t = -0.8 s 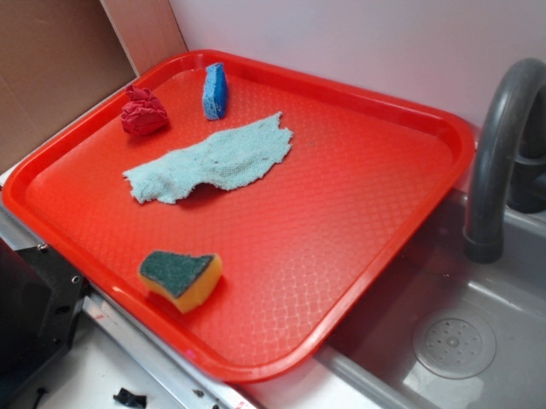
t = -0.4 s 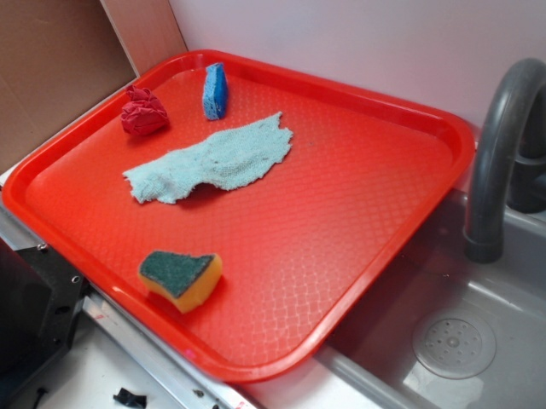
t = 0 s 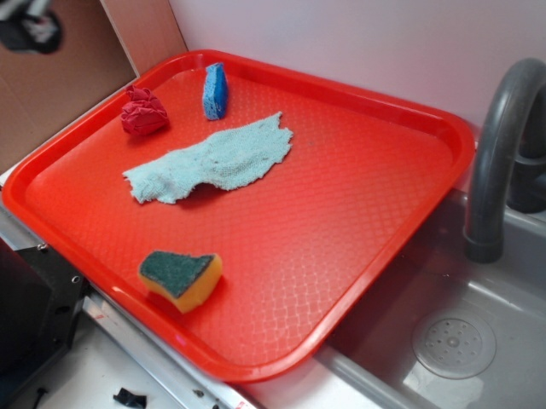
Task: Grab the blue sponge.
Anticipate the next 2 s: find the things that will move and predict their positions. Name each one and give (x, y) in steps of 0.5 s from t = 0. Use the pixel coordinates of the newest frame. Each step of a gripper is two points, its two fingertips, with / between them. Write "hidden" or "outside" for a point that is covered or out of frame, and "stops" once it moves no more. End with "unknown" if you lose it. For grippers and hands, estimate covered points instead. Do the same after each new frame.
robot's right gripper: outside/(44, 34) (68, 48)/(132, 33) (129, 66)/(187, 51) (180, 90)/(233, 84) (200, 100)/(239, 96)

